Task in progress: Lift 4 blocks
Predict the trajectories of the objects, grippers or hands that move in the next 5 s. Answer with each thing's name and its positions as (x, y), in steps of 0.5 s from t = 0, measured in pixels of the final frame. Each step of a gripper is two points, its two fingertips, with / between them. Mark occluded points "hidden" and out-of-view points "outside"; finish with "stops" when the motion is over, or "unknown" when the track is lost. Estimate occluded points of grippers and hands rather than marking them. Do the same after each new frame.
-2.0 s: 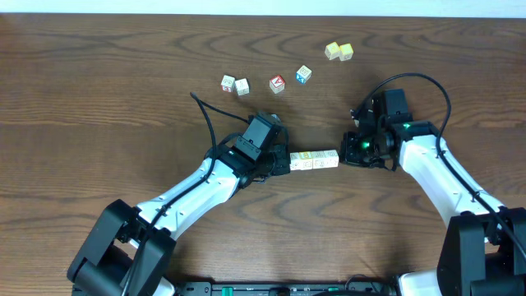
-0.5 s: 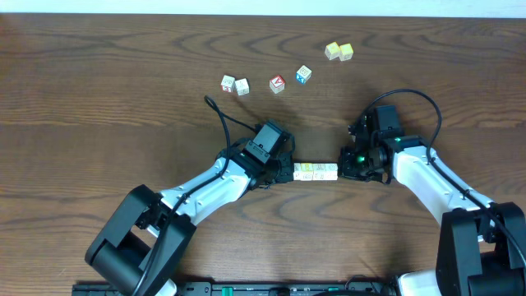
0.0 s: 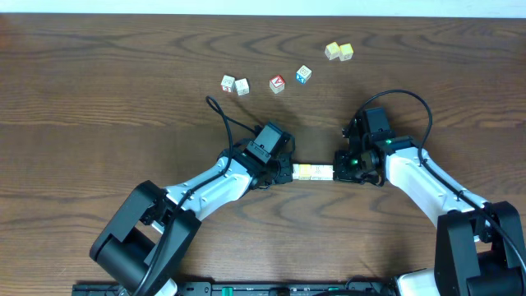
robot's left gripper: (286, 172)/(287, 172) (286, 173)/(290, 173) (284, 176)/(289, 176) (279, 178)/(284, 178) (276, 178)/(280, 178) (253, 173)/(258, 173) (183, 154)/(211, 145) (133, 171)/(162, 153) (135, 171)/(163, 153) stops
robot's right gripper: (335, 173)/(335, 173) (338, 173)/(338, 173) (338, 173)/(339, 173) (335, 177)/(336, 177) (335, 182)/(339, 182) (338, 187)/(356, 187) (355, 165)/(395, 171) (380, 172)/(428, 178) (393, 182)/(440, 196) (393, 185)/(439, 200) (402, 189)/(448, 199)

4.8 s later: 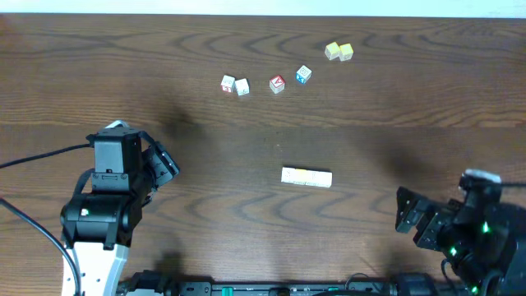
robot's left gripper: (137, 171)/(165, 153) (137, 172)/(166, 153) (137, 172)/(166, 153) (137, 172)/(166, 153) (137, 172)/(166, 153) (137, 172)/(166, 153) (137, 172)/(166, 153) (133, 179)/(163, 161) (130, 186)/(162, 176) (127, 166)/(158, 158) (137, 165)/(168, 162)
robot's right gripper: (399, 190)/(447, 201) (397, 179)/(443, 183) (389, 162)/(433, 164) (392, 163)/(433, 170) stops

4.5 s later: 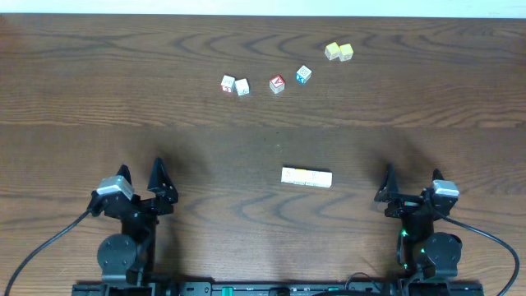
robot's left gripper: (127, 166)/(158, 158) (137, 165)/(168, 162) (140, 170)/(172, 167) stops

